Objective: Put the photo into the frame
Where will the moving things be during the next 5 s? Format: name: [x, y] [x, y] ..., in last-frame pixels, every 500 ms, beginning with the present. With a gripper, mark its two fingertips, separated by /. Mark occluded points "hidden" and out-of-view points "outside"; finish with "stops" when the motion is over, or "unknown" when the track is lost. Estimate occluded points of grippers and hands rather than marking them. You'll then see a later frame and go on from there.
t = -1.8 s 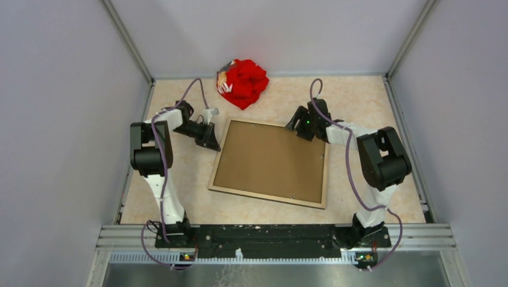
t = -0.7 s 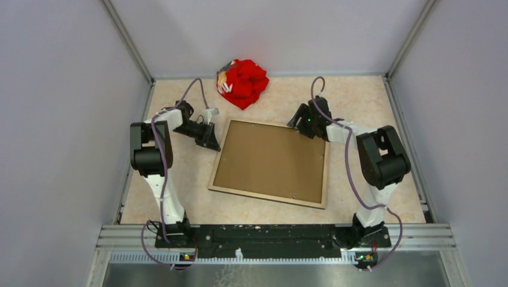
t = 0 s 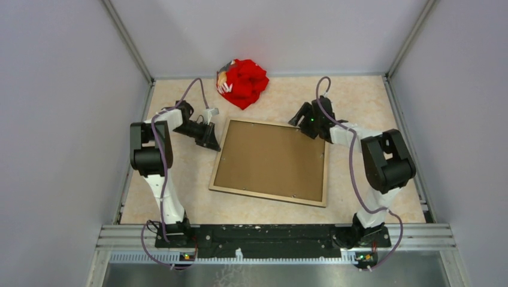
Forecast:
robot's right gripper: [290, 122]/[302, 130] [292, 122]/[303, 130] [289, 124]/[300, 131] [288, 123]/[298, 130] [288, 122]/[298, 129] [300, 135]/[314, 139] [308, 152]/[322, 155] [308, 149]/[322, 151] [320, 146]/[333, 149] [321, 152]/[332, 155] [322, 151]/[330, 154]

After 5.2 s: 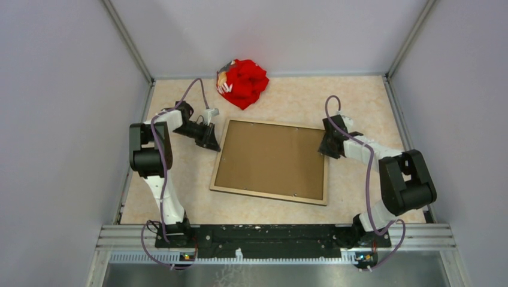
picture frame with photo: [272, 160] [272, 160] [272, 160] [272, 160] [272, 160] [275, 156] [271, 144] [270, 144] [268, 143] [267, 140] [265, 138]
robot's left gripper: [220, 150]/[220, 150] [219, 150]/[220, 150] [214, 149]/[218, 150] [201, 151]/[211, 156] [200, 155]/[208, 162] [199, 152]/[207, 161] [201, 151]/[204, 176] [207, 137]/[205, 156] [211, 141]/[210, 145] [213, 134]/[212, 138] [212, 130]/[211, 135]
robot's right gripper: [323, 151]/[329, 153] [325, 151]/[329, 153] [289, 152]/[305, 148] [262, 196]/[267, 185] [262, 196]/[265, 190] [262, 191]/[262, 190] [245, 159]/[246, 158] [241, 158]/[241, 158] [241, 157]/[241, 156] [240, 154]/[250, 142] [258, 162]/[266, 145]

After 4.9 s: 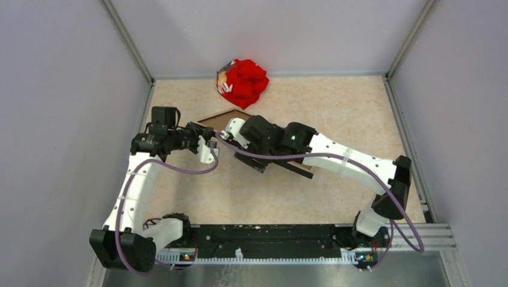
picture frame with photo: [266, 138] [263, 137] [260, 135] [269, 139] [272, 149] [267, 151] [264, 157] stops
robot's left gripper: [212, 130]/[211, 135] [212, 129]/[212, 133] [207, 106]/[209, 128] [188, 83]/[203, 107] [193, 106]/[206, 125] [197, 127]/[209, 143] [198, 127]/[210, 142] [191, 130]/[206, 138] [188, 140]/[204, 143] [190, 141]/[206, 143] [198, 143]/[216, 149]
robot's right gripper: [255, 162]/[263, 145] [267, 152]/[269, 147] [261, 139]/[264, 134] [286, 118]/[291, 118] [301, 149]/[304, 151] [297, 159]/[301, 161] [292, 163]/[306, 169] [309, 149]/[330, 155] [352, 144]/[376, 153] [358, 142]/[381, 151] [350, 139]/[373, 146]

